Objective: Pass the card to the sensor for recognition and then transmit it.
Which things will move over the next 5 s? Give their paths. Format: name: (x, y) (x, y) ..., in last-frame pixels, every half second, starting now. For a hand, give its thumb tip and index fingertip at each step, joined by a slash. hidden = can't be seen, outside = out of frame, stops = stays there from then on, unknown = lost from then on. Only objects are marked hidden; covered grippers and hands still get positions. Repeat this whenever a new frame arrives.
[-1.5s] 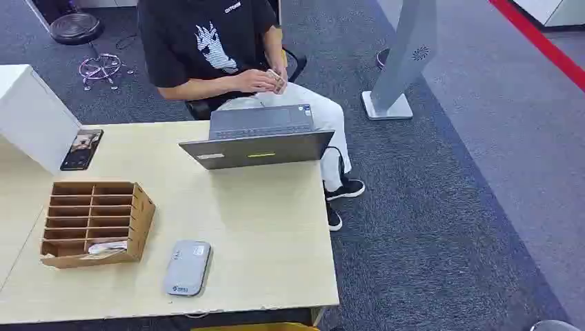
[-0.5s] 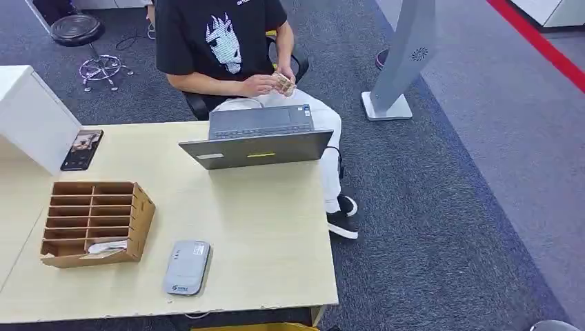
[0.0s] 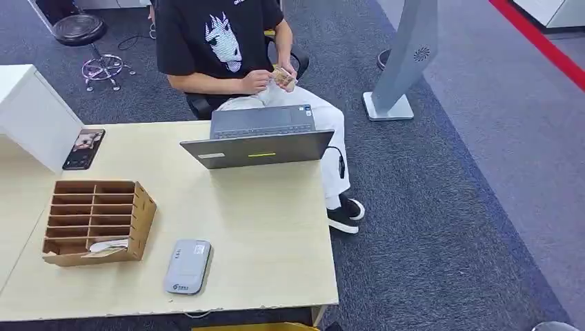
gold card: (279, 75) (190, 99) (101, 124) (84, 136) (65, 135) (62, 139) (95, 142) (123, 163) (130, 196) (140, 211) (149, 223)
stack of gold cards: (284, 77) (298, 75) (311, 72) (316, 69) (314, 69) (305, 71) (280, 73) (275, 78) stops
left robot hand: outside outside (76, 144)/(0, 139) (88, 144)/(5, 119) (63, 143)/(37, 136) (58, 146)/(44, 142) (92, 147)/(80, 140) (120, 166)/(108, 158) (127, 200)/(117, 192) (137, 215)/(128, 206) (146, 226)/(137, 217)
human hand on the left: (272, 73)/(273, 77) (188, 93)/(186, 94) (104, 113)/(98, 110) (91, 129)/(83, 125) (79, 129)/(71, 122) (151, 121)/(144, 124) (162, 131)/(158, 137) stops
human hand on the right: (282, 69)/(292, 84) (292, 69)/(306, 79) (302, 69)/(319, 74) (306, 69)/(325, 69) (303, 69)/(322, 70) (295, 68)/(313, 72) (274, 66)/(288, 77) (273, 70)/(282, 83) stops

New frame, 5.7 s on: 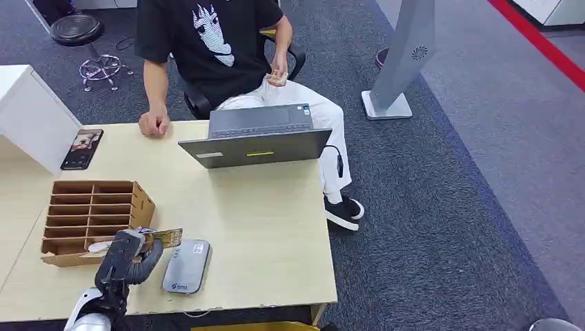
gold card: (161, 240) (165, 243) (172, 248) (175, 253) (148, 219) (121, 185) (93, 156) (78, 143) (116, 139) (170, 139) (171, 146)
stack of gold cards: (277, 79) (278, 71) (279, 62) (262, 53) (268, 60) (273, 66) (283, 72) (295, 73) (296, 69) (293, 67) (287, 67)
left robot hand: (157, 241)/(149, 232) (162, 245)/(155, 236) (169, 250)/(162, 240) (171, 254)/(165, 245) (144, 221)/(137, 212) (117, 188)/(109, 179) (90, 160)/(81, 151) (77, 150)/(66, 140) (93, 157)/(60, 134) (129, 173)/(78, 124) (171, 224)/(150, 159)
human hand on the left: (163, 133)/(156, 135) (163, 133)/(156, 135) (163, 133)/(156, 135) (249, 67)/(261, 68) (249, 66)/(262, 67) (249, 65)/(263, 67) (178, 93)/(194, 98) (76, 136)/(93, 145) (118, 136)/(122, 144) (172, 136)/(164, 144) (175, 140)/(166, 150)
human hand on the right: (275, 72)/(279, 83) (275, 65)/(279, 76) (275, 58)/(280, 68) (266, 48)/(258, 62) (267, 54)/(270, 67) (269, 61)/(282, 71) (275, 68)/(297, 74) (285, 72)/(309, 72) (285, 69)/(309, 67) (282, 67)/(307, 64) (278, 65)/(302, 62)

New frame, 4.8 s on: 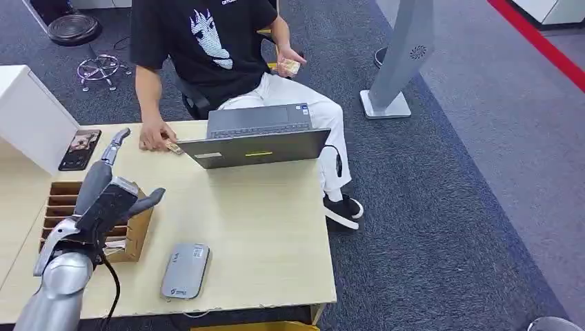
tan paper card: (96, 254) hidden (96, 254) (96, 254) (96, 254) (96, 254) (96, 254) (96, 254) (96, 254) (95, 246) (95, 240)
left robot hand: (162, 190)/(127, 131) (148, 261)/(139, 196) (101, 296)/(100, 237) (93, 297)/(87, 240) (96, 279)/(80, 222) (96, 272)/(78, 219) (97, 265)/(76, 215) (99, 258)/(77, 212) (109, 254)/(90, 214) (94, 247)/(93, 230) (87, 240)/(91, 230)

